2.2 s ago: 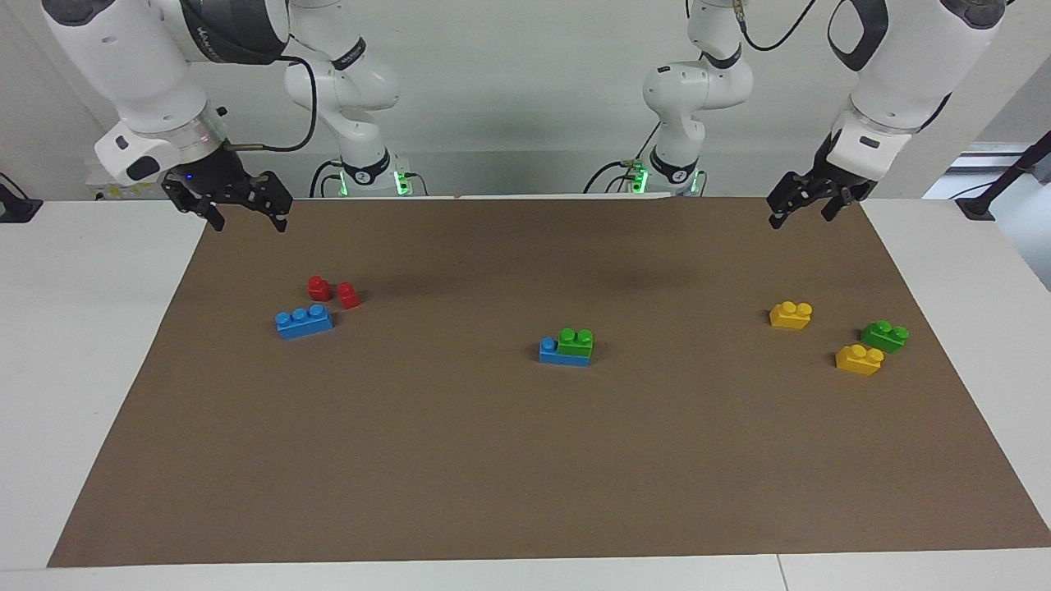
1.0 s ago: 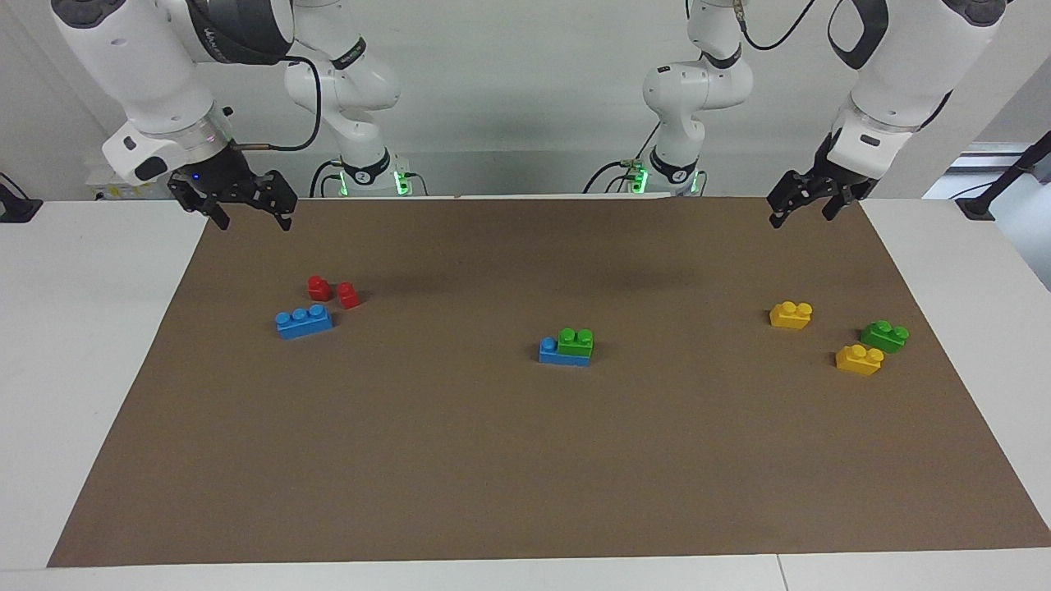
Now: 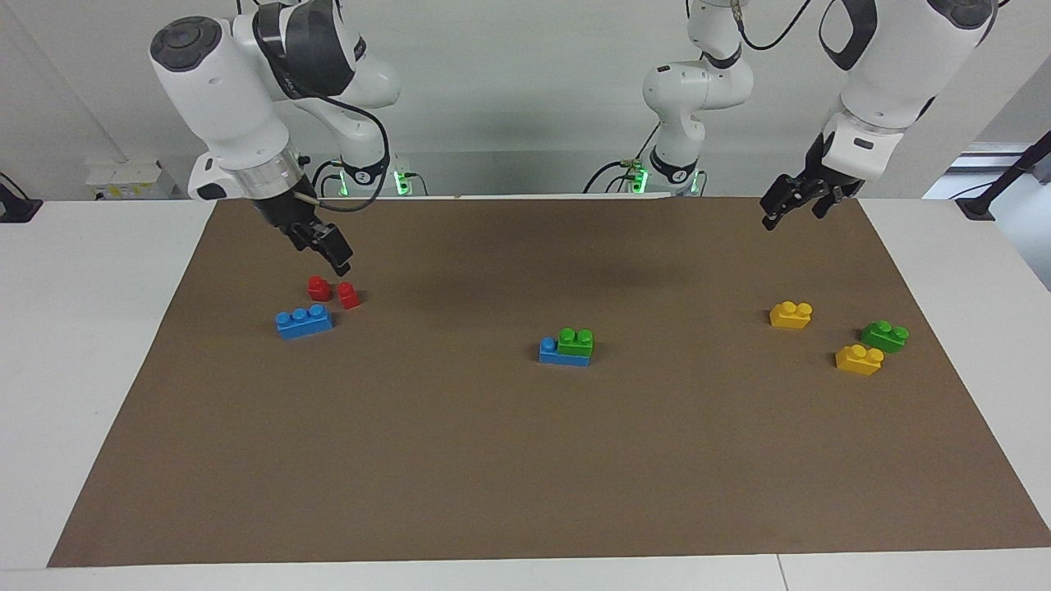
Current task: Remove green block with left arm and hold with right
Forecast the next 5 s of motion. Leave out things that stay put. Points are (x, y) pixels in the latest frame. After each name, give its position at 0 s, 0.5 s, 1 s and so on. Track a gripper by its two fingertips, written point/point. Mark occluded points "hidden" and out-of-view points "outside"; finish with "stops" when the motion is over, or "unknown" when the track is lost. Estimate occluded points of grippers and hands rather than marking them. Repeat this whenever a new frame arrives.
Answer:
robot's left gripper: (771, 225)/(817, 213) (712, 236)/(741, 209) (671, 259)/(679, 225) (631, 308)/(627, 270) (619, 335)/(611, 296) (598, 356)/(590, 316) (602, 361)/(591, 322) (595, 365)/(585, 326) stops
robot's right gripper: (305, 248)/(343, 271) (358, 272)/(371, 308) (404, 288)/(412, 325) (432, 294)/(441, 332) (474, 302)/(476, 340) (500, 310)/(499, 349) (515, 315)/(513, 353) (525, 318)/(522, 356) (533, 322)/(530, 360) (538, 326)/(536, 363) (542, 331)/(540, 367)

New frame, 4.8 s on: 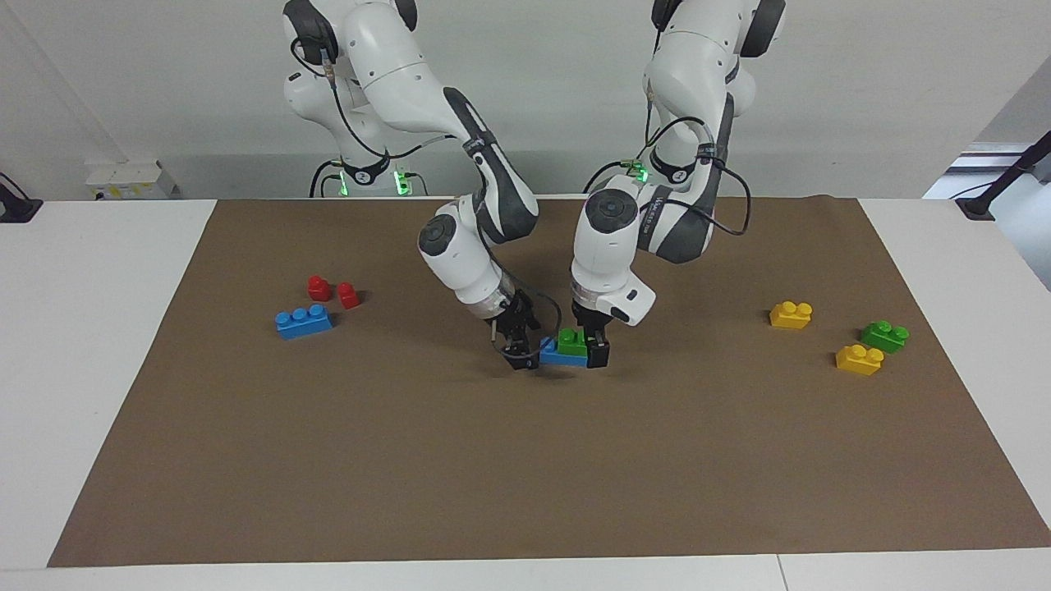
green block: (575, 341) (575, 341) (575, 341) (575, 337) (570, 343) (571, 343) (618, 332) (678, 342) (729, 345) (773, 348) (783, 361)
long blue block: (565, 353) (565, 353) (565, 353) (567, 348) (562, 355) (562, 355) (562, 355) (544, 355) (466, 350) (373, 345) (345, 340)
robot's left gripper: (594, 367)/(583, 328) (594, 367)/(584, 328) (594, 367)/(584, 329) (593, 366)/(584, 332) (587, 357)/(584, 342) (594, 353)/(591, 338) (631, 344)/(626, 329) (700, 357)/(696, 341) (758, 363)/(755, 347) (792, 363)/(790, 349) (801, 376)/(800, 362)
robot's right gripper: (537, 331)/(535, 367) (547, 330)/(546, 366) (550, 345)/(550, 359) (550, 346)/(549, 360) (547, 351)/(545, 365) (547, 353)/(546, 366) (547, 353)/(546, 366) (537, 356)/(536, 371) (451, 352)/(450, 369) (357, 348)/(358, 363) (331, 344)/(331, 359)

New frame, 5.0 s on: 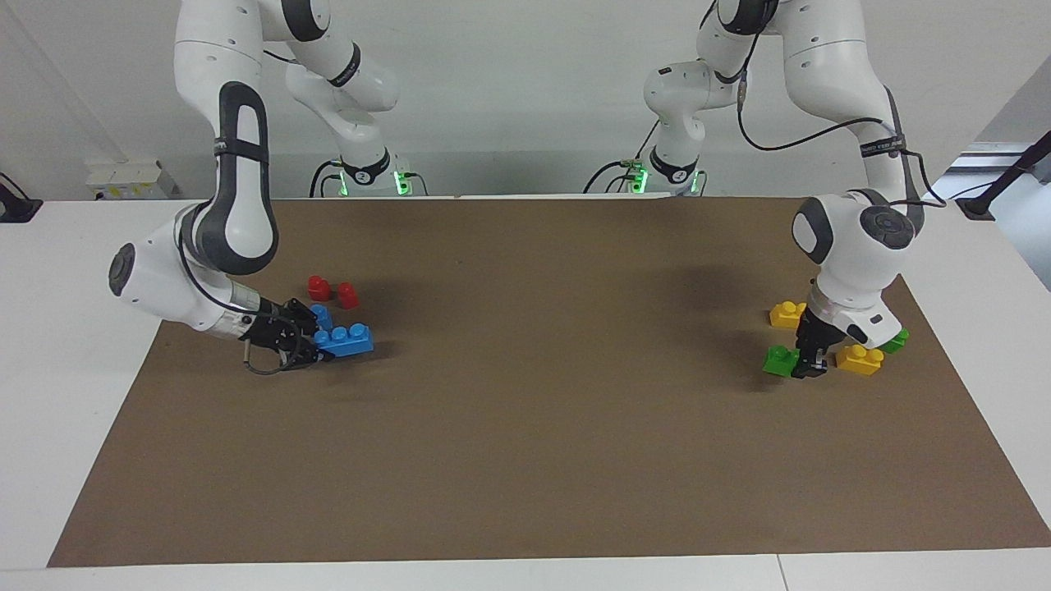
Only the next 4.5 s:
robot's left gripper: (801, 376)/(799, 362) (803, 384)/(803, 370) (805, 384)/(806, 369) (809, 391)/(811, 356) (818, 378)/(835, 346) (811, 344)/(848, 321) (789, 300)/(836, 284) (779, 236)/(828, 226) (777, 224)/(826, 216) (779, 213)/(831, 208)
robot's right gripper: (331, 344)/(332, 358) (327, 350)/(326, 365) (331, 352)/(331, 366) (334, 351)/(334, 368) (332, 345)/(332, 377) (294, 325)/(301, 363) (267, 280)/(300, 307) (252, 228)/(306, 236) (239, 223)/(296, 225) (231, 220)/(289, 224)

